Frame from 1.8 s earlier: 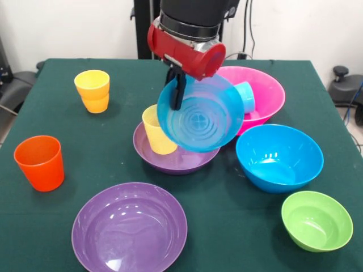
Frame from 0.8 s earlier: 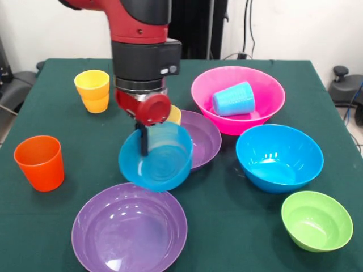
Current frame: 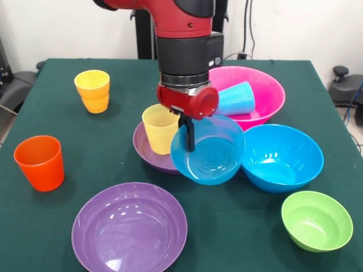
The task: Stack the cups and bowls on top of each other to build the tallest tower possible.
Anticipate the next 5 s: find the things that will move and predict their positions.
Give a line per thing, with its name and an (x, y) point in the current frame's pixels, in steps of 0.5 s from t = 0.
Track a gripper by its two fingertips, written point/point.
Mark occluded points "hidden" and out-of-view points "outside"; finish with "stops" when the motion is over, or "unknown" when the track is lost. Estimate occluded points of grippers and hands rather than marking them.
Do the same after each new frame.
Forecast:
translucent blue bowl: (208, 150) (213, 148) (219, 143) (202, 137) (210, 122) (220, 116) (200, 113) (182, 108) (176, 107) (174, 106) (171, 102)
gripper: (188, 150)/(188, 150) (192, 148)/(192, 148) (196, 144)/(196, 144) (182, 139)/(182, 139) (188, 125)/(188, 125) (191, 116)/(191, 116) (173, 112)/(173, 112) (154, 108)/(154, 108) (149, 106)/(149, 106) (146, 105)/(146, 105) (143, 101)/(143, 101)

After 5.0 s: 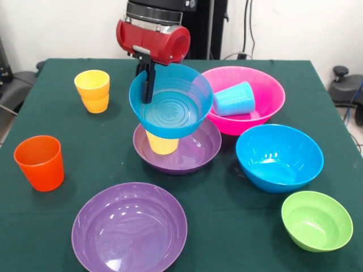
translucent blue bowl: (171, 102) (168, 86) (166, 80) (149, 80) (145, 83) (148, 89) (152, 93) (157, 93) (155, 94) (148, 94) (147, 96)
gripper: (143, 101)/(143, 101) (139, 88)/(139, 88) (136, 81)/(136, 81) (116, 80)/(116, 80) (112, 81)/(112, 81) (115, 88)/(115, 88) (121, 92)/(121, 92) (127, 92)/(127, 92) (127, 93)/(127, 93) (119, 94)/(119, 94) (120, 95)/(120, 95)

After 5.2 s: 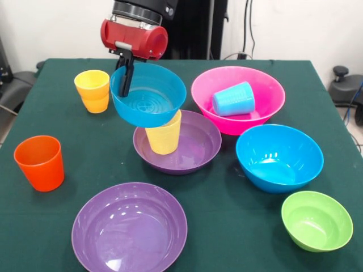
translucent blue bowl: (148, 96) (149, 95) (151, 95) (158, 96) (159, 95) (157, 95) (164, 94) (171, 94) stops
gripper: (121, 95)/(121, 95) (122, 95)/(122, 95) (124, 95)/(124, 95) (131, 95)/(131, 95) (132, 95)/(132, 95) (132, 94)/(132, 94) (139, 94)/(139, 94) (146, 94)/(146, 94) stops

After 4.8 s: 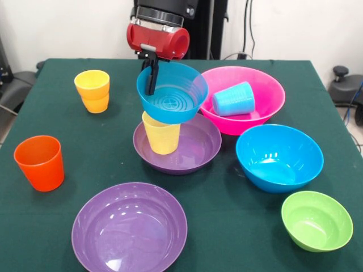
translucent blue bowl: (172, 94) (168, 94) (165, 93) (160, 92) (157, 92) (158, 91) (163, 90) (163, 90) (158, 90) stops
gripper: (147, 93)/(147, 93) (144, 93)/(144, 93) (143, 93)/(143, 93) (135, 92)/(135, 92) (133, 91)/(133, 91) (134, 91)/(134, 91) (138, 90)/(138, 90) (139, 89)/(139, 89) (133, 89)/(133, 89) stops

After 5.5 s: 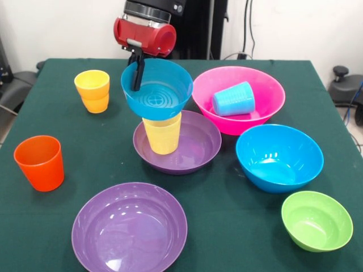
translucent blue bowl: (157, 90) (164, 142) (188, 148) (188, 148) (188, 148) (188, 148) (188, 148) (188, 148) (188, 148) (190, 147) (196, 143)
gripper: (133, 89)/(133, 89) (142, 92)/(125, 86) (144, 91)/(128, 85) (144, 97)/(127, 90) (153, 119)/(137, 109) (152, 122)/(136, 109) (146, 132)/(129, 119) (145, 136)/(128, 124) (167, 155)/(151, 143) (187, 160)/(172, 149) (189, 163)/(177, 152)

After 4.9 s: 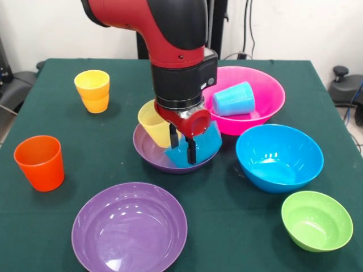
translucent blue bowl: (195, 144) (200, 141) (192, 131) (185, 124) (173, 116) (175, 101) (170, 90) (168, 75) (145, 69) (134, 85) (165, 107)
pale yellow cup: (159, 124) (161, 122) (154, 143) (148, 142) (134, 142) (170, 143) (165, 142) (159, 141) (146, 139) (141, 138) (141, 138)
small purple plate: (177, 141) (178, 141) (170, 140) (166, 141) (155, 142) stops
gripper: (190, 162)/(177, 151) (195, 161)/(183, 150) (201, 149)/(201, 149) (197, 142)/(197, 142) (186, 139)/(186, 139) (194, 125)/(194, 125) (190, 114)/(190, 114) (189, 101)/(189, 101) (169, 96)/(169, 96) (155, 113)/(155, 113) (189, 140)/(189, 140)

